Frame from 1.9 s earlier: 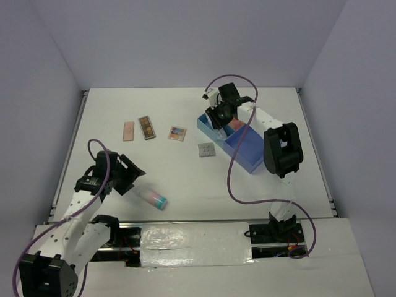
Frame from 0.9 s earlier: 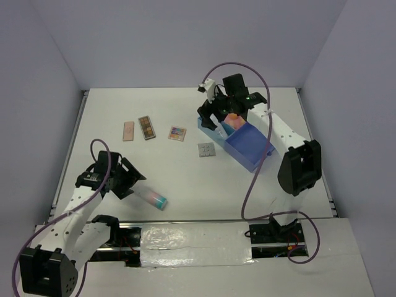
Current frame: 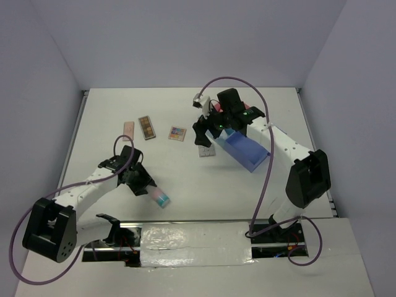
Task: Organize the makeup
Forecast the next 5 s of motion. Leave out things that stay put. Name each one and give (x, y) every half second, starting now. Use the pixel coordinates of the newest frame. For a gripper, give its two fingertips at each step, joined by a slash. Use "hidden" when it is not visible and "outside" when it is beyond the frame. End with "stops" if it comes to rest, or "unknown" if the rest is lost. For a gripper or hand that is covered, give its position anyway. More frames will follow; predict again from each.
pink and teal bottle: (157, 194) (175, 157) (207, 121) (218, 122) (218, 125) (217, 126) (216, 125) hidden (216, 125) stops
robot's left gripper: (148, 192)/(155, 185) (166, 153)/(174, 149) (198, 117)/(204, 113) (212, 117)/(218, 113) (208, 122)/(218, 116) (205, 119)/(218, 113) (162, 131)/(164, 130) (138, 165)/(151, 158) (130, 173)/(143, 165) (129, 175)/(142, 166) (133, 173)/(140, 168)
robot's right gripper: (196, 142)/(205, 127) (217, 124)/(230, 111) (228, 119)/(242, 108) (231, 119)/(246, 109) (230, 120)/(245, 110) (231, 124)/(245, 111) (219, 159)/(216, 138) (207, 163)/(200, 146) (207, 160)/(202, 144) (207, 160)/(203, 145) (201, 167)/(199, 155)

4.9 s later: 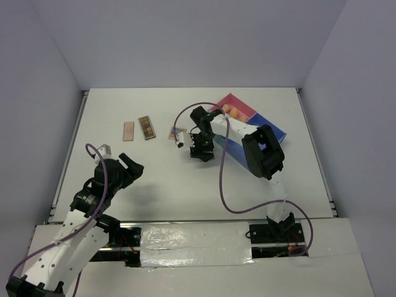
gray square palette: (205, 151) hidden hidden (253, 136) (255, 140) (255, 140) (255, 140) (255, 140) (255, 140) (255, 140) hidden
multicolored square palette: (177, 134) (177, 134) (177, 134) (177, 134) (177, 134) (177, 134) (175, 133) (174, 132) (175, 134) (177, 136) (181, 145)
robot's left gripper: (130, 175)/(142, 166) (137, 171)/(144, 167) (140, 169)/(153, 163) (151, 152)/(165, 149) (160, 139)/(175, 140) (168, 126)/(184, 129) (168, 128)/(185, 132) (165, 129)/(182, 133) (167, 132)/(181, 134) (166, 137)/(181, 138) (177, 159)/(189, 164)
robot's right gripper: (205, 162)/(202, 150) (193, 153)/(195, 139) (247, 135)/(258, 128) (248, 138)/(260, 130) (251, 127)/(267, 118) (242, 132)/(252, 124) (241, 135)/(251, 128) (241, 135)/(251, 128) (239, 136)/(249, 128) (208, 148)/(211, 143) (193, 145)/(201, 145)

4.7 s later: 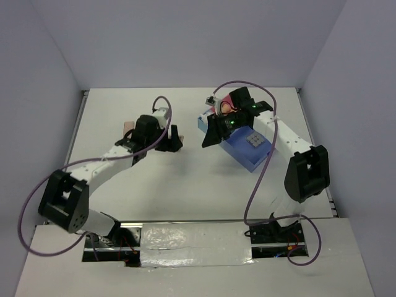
multicolored square palette: (178, 141) (184, 148) (189, 154) (191, 155) (203, 145) (236, 129) (259, 130) (262, 133) stops
robot's left gripper: (168, 142)/(182, 144) (180, 157)/(192, 163) (181, 157)/(194, 162) (180, 156)/(193, 161) (173, 153)/(188, 159) (151, 155)/(169, 155) (141, 159)/(159, 155) (144, 150)/(146, 150) (141, 134)/(157, 130) (142, 129)/(157, 126) (139, 131)/(154, 127)
robot's right gripper: (202, 146)/(206, 144) (189, 149)/(198, 150) (184, 160)/(191, 160) (186, 161)/(188, 161) (196, 148)/(198, 148) (248, 125)/(251, 123) (260, 133)/(265, 129) (250, 137)/(263, 124) (235, 132)/(242, 123) (232, 138)/(242, 126) (232, 140)/(242, 128)

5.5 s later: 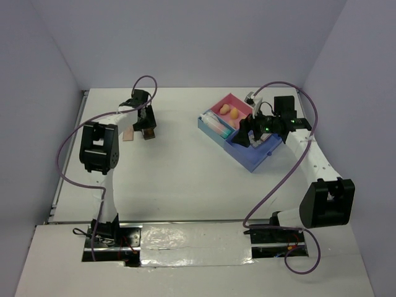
long brown eyeshadow palette: (147, 127) (163, 134) (230, 146) (250, 136) (252, 135) (256, 146) (258, 150) stops
robot's left gripper: (143, 130)/(153, 128) (159, 136)/(169, 134) (225, 146)/(231, 148) (248, 138)/(255, 138) (248, 137)/(256, 137) (249, 136)/(257, 136) (251, 135)/(253, 135) (204, 118)/(206, 118) (130, 141)/(146, 137) (121, 133)/(137, 132) (120, 131)/(135, 130)
robot's right gripper: (232, 140)/(242, 128) (234, 137)/(245, 125) (255, 117)/(257, 116) (260, 114)/(263, 112) (260, 116)/(264, 114) (257, 117)/(265, 113) (253, 117)/(267, 108) (247, 120)/(256, 111) (225, 136)/(234, 127) stops

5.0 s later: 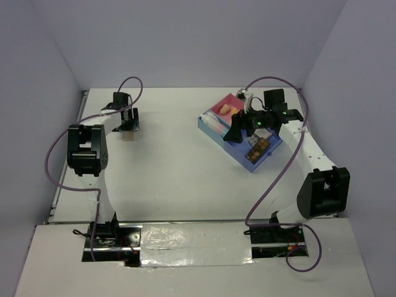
pink rectangular palette: (129, 131) (128, 132) (146, 134) (208, 136) (248, 137) (248, 139) (250, 149) stops
robot's left gripper: (120, 131)/(135, 130) (121, 131)/(131, 129) (140, 129)/(148, 126) (212, 135)/(218, 135) (247, 135)/(253, 135) (244, 136)/(253, 136) (246, 135)/(253, 135) (208, 120)/(216, 120) (158, 130)/(174, 131) (143, 144)/(160, 144) (140, 144)/(158, 143)
robot's right gripper: (224, 138)/(233, 128) (224, 138)/(233, 129) (227, 136)/(233, 129) (253, 119)/(255, 118) (259, 119)/(261, 118) (257, 121)/(260, 120) (257, 121)/(260, 120) (255, 125)/(261, 121) (233, 140)/(246, 128) (243, 130)/(261, 118) (251, 121)/(272, 114)

